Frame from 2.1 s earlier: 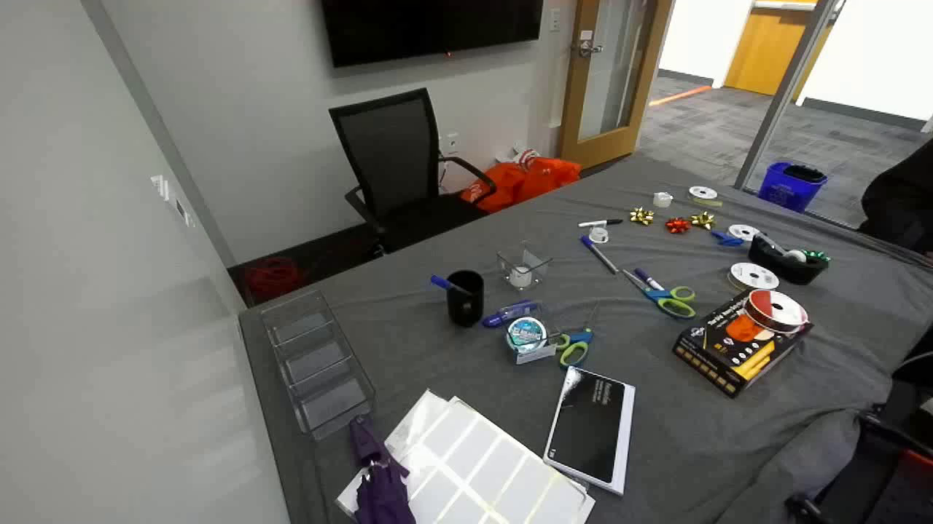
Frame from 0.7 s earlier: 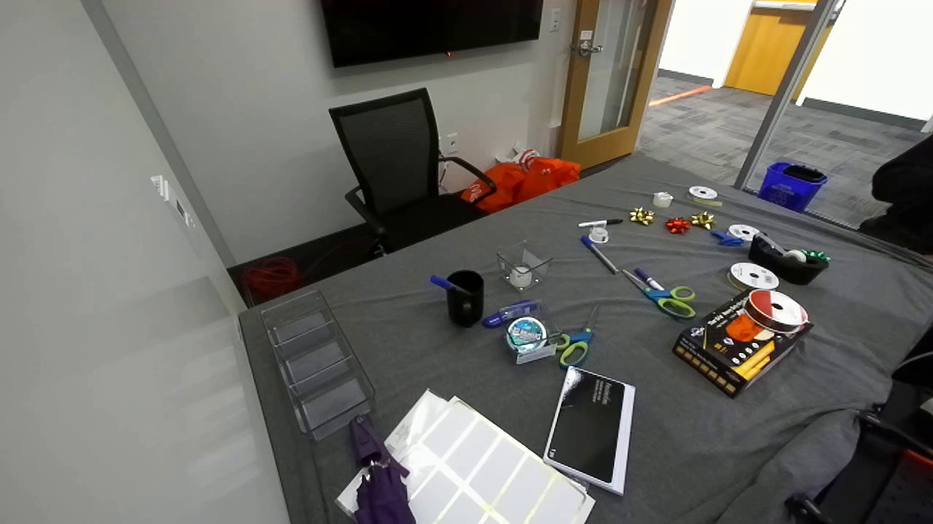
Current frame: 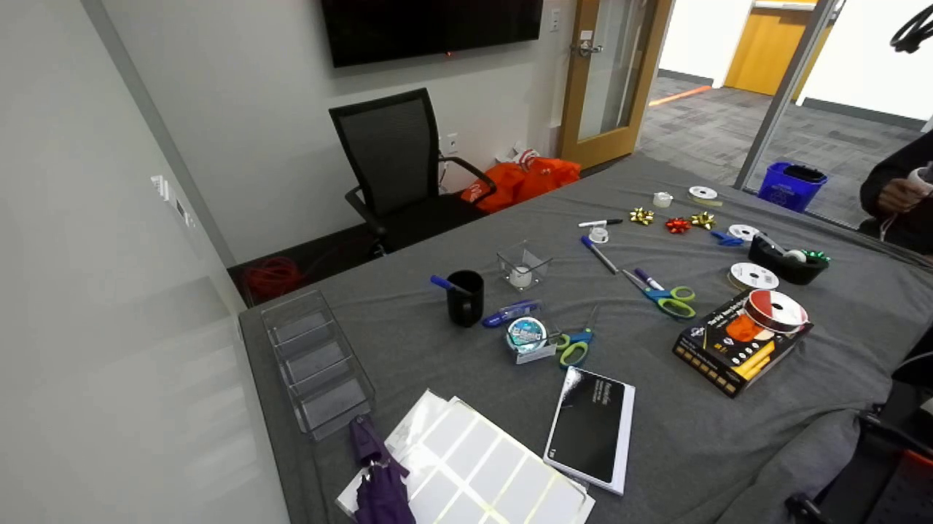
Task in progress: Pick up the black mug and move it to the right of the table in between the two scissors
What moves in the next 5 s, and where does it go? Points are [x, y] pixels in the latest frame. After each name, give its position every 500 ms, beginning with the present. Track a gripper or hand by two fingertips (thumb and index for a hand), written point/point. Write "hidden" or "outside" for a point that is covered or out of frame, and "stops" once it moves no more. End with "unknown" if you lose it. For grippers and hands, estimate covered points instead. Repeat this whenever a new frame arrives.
human hand: [917, 183]/[913, 199] [872, 194]/[873, 209] outside outside [878, 195]/[879, 211] outside outside outside [907, 195]/[915, 208] [908, 203]/[913, 219] [897, 214]/[898, 230]
gripper: outside [814, 165]/[792, 191] [723, 183]/[691, 191] [708, 182]/[672, 188] [621, 222]/[573, 219] [582, 220]/[532, 220] [564, 220]/[515, 227] [562, 225]/[513, 233] [552, 254]/[507, 267] [526, 270]/[485, 286] [502, 288]/[461, 295]

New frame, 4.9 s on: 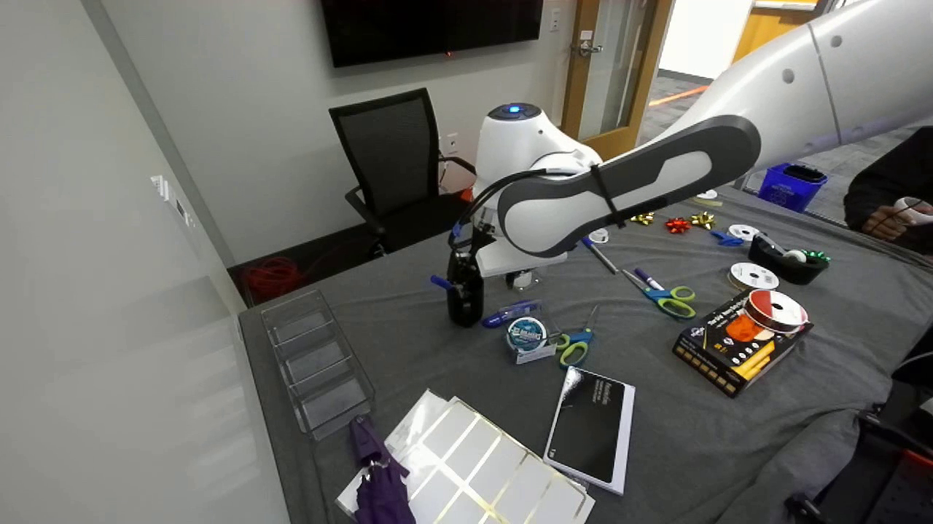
black mug: [465, 298] [465, 298] [465, 298] [465, 298] [465, 298] [465, 298] [464, 298] [463, 297] [462, 297] [457, 288] [460, 271]
blue-capped marker: [452, 287] [452, 287] [452, 287] [452, 287] [452, 287] [452, 287] [451, 285] [449, 282] [448, 280] [444, 270] [446, 252]
human hand: [902, 211]/[902, 227] [885, 221]/[886, 236] outside outside outside outside outside outside outside outside outside
gripper: [506, 285]/[465, 293] [497, 292]/[456, 298] [494, 293]/[453, 298] [494, 298]/[454, 303] [492, 310]/[451, 315] [487, 313]/[446, 317] [485, 313]/[445, 315] [477, 320]/[455, 322] [470, 322]/[463, 322] [466, 314]/[458, 314] [467, 297]/[458, 298]

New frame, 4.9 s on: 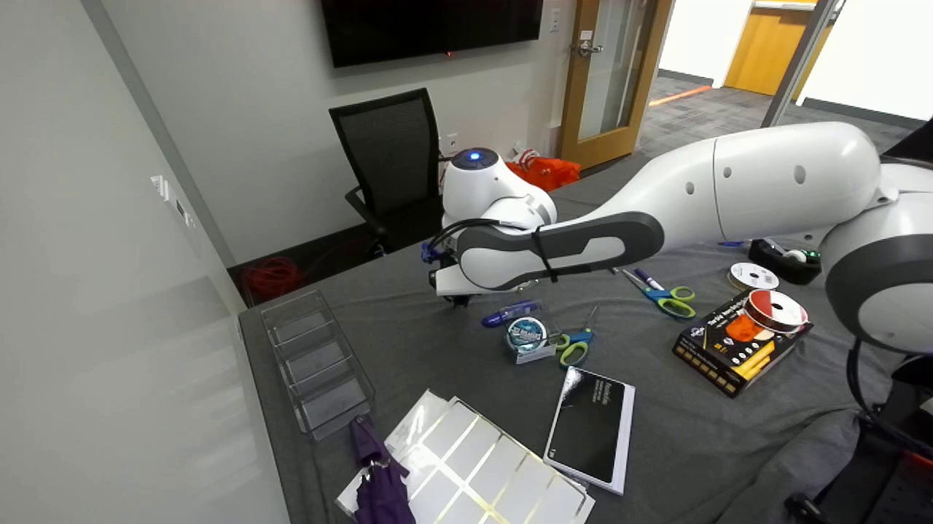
black mug: [455, 277] [473, 256] [506, 244] [532, 237] [542, 240] [552, 243] [569, 254] [579, 263] [590, 263] [613, 265] [626, 272]
blue-capped marker: [442, 258] [458, 237] [492, 228] [518, 224] [528, 227] [537, 230] [555, 242] [566, 252] [577, 250] [600, 250] [614, 256]
clear plastic container: hidden [523, 266] [523, 266] [523, 266] [523, 266] [523, 265] [533, 266] [542, 269] stops
gripper: [464, 303]/[456, 303] [483, 280]/[475, 282] [519, 259]/[513, 262] [564, 253]/[559, 257] [569, 255]/[564, 260] [573, 261]/[568, 265] [592, 267]/[588, 271] [600, 280]/[597, 285] [608, 278]/[606, 283] [636, 275]/[635, 281] [648, 280]/[647, 287]

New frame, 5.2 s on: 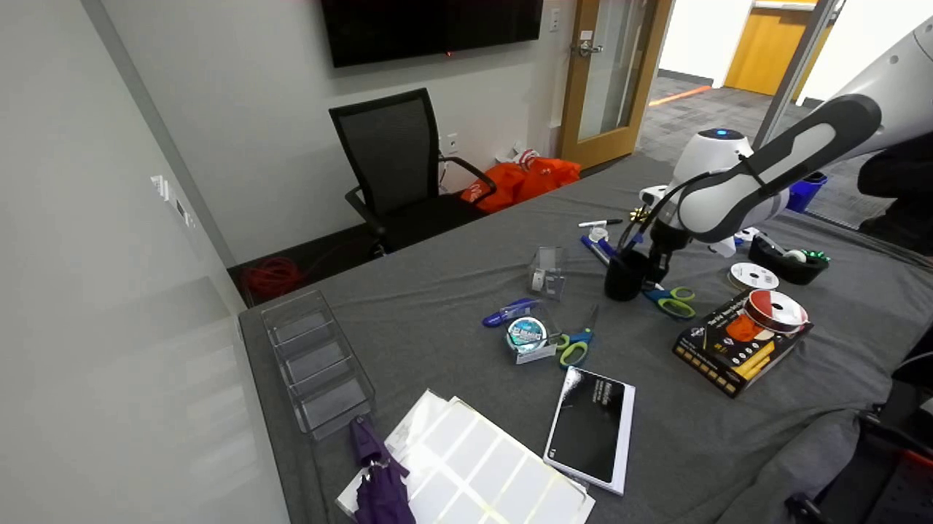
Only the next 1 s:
gripper: [647, 275]/[646, 287] [653, 260]/[655, 285] [676, 246]/[685, 274]

